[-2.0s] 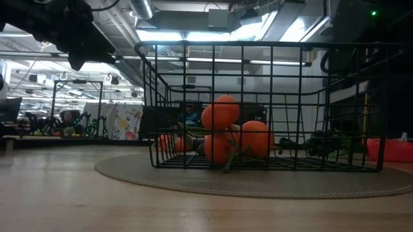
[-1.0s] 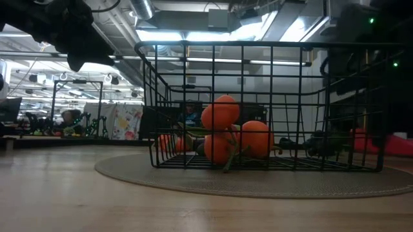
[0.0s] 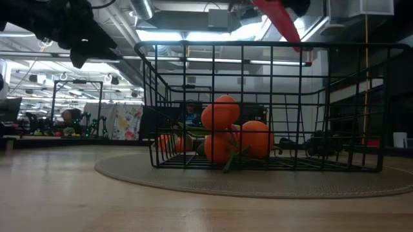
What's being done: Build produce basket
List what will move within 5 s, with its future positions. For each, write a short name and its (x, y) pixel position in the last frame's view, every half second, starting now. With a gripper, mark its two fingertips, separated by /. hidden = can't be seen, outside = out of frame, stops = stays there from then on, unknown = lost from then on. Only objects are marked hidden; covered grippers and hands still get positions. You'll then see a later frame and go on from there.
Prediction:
red chili pepper: (276, 14) (259, 115) (264, 127) (269, 140) (272, 150) stops
dark grape bunch: (320, 144) (320, 144) (320, 144) (320, 144) (320, 144) (320, 144) (317, 142) (303, 129) (288, 117) (258, 44) (275, 115)
robot's right gripper: (262, 4)/(262, 9) (256, 21)/(254, 38) (264, 23)/(265, 35) (301, 68)/(309, 67) (315, 102)/(325, 99) (314, 128)/(325, 128) (311, 141)/(325, 142) (310, 138)/(311, 138) (285, 108)/(285, 108) (251, 34)/(251, 34) (256, 21)/(254, 29)

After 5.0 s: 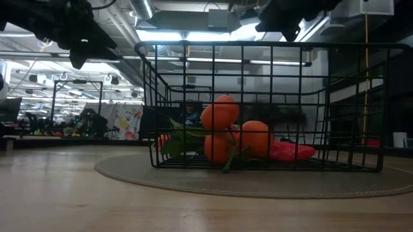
dark grape bunch: (275, 115) (286, 129) (293, 137) stops
yellow bell pepper: hidden hidden hidden hidden hidden (244, 131) (233, 88) (220, 37) (201, 99) (194, 124) (194, 124)
robot's right gripper: (256, 21)/(254, 29) (252, 32)/(253, 38) (251, 58)/(257, 62) (246, 103)/(253, 106) (249, 130)/(258, 130) (252, 133)/(254, 133) (244, 95)/(244, 95) (226, 13)/(226, 14) (227, 5)/(227, 14) (258, 16)/(257, 25) (313, 36)/(313, 40)

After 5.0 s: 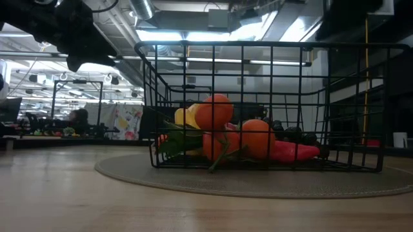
small orange pumpkin: (172, 143) (172, 143) (172, 143) (172, 143) (167, 143) (165, 143) (165, 143) (167, 123) (170, 99) (180, 69) (192, 38)
robot's left gripper: (116, 62)/(117, 54) (148, 55)/(150, 45) (163, 94)/(165, 92) (169, 125)/(171, 126) (167, 131)/(170, 132) (169, 120)/(173, 121) (173, 126)/(177, 127) (173, 134)/(176, 136) (174, 98)/(174, 99) (202, 6)/(202, 5) outside
robot's right gripper: (313, 36)/(313, 40) (312, 44)/(312, 49) (313, 43)/(311, 47) (313, 43)/(312, 48) (313, 43)/(311, 47) (313, 43)/(311, 47) (312, 42)/(311, 47) (313, 43)/(311, 47) (313, 43)/(311, 47) (314, 51)/(312, 55) (313, 50)/(311, 53)

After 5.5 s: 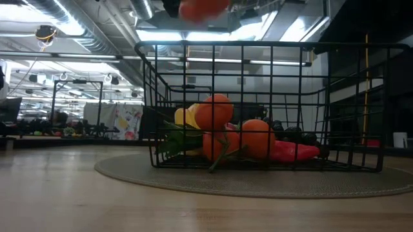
small orange pumpkin: (203, 7) (234, 104) (241, 123) stops
robot's left gripper: outside outside (203, 14)/(205, 8) (193, 55)/(195, 50) (201, 106)/(204, 102) (196, 113)/(196, 114) (197, 114)/(196, 117) (193, 116)/(193, 119) (188, 131)/(187, 135) (193, 139)/(188, 144) (185, 140)/(180, 142)

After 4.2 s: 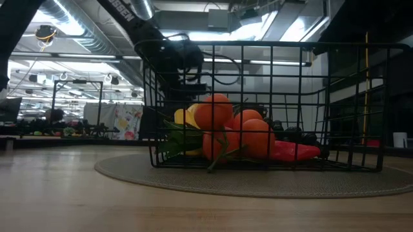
dark purple eggplant: hidden hidden hidden (165, 143) (165, 143) (165, 143) (165, 143) (167, 137) (178, 109) (188, 81) (219, 85)
robot's left gripper: (194, 128)/(192, 133) (196, 143)/(190, 148) (176, 140)/(175, 140) (181, 102)/(181, 102) (163, 70)/(163, 69) (156, 83)/(156, 82) (150, 111)/(148, 109) (164, 129)/(160, 130) (163, 152)/(160, 155) (164, 104)/(166, 106) (207, 47)/(206, 41)

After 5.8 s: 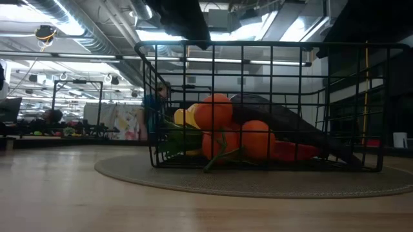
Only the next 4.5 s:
robot's left gripper: (207, 45)/(210, 41) (197, 52)/(201, 52) (179, 62)/(180, 64) (171, 47)/(174, 46) (148, 10)/(151, 3) (135, 23)/(139, 17) (120, 35)/(126, 28) (118, 38)/(123, 31) stops
robot's right gripper: (316, 52)/(314, 57) (308, 41)/(307, 48) (272, 36)/(276, 42) (237, 77)/(240, 81) (219, 106)/(222, 108) (219, 125)/(221, 124) (222, 137)/(224, 134) (233, 141)/(233, 139) (240, 140)/(240, 140) (227, 113)/(227, 113)

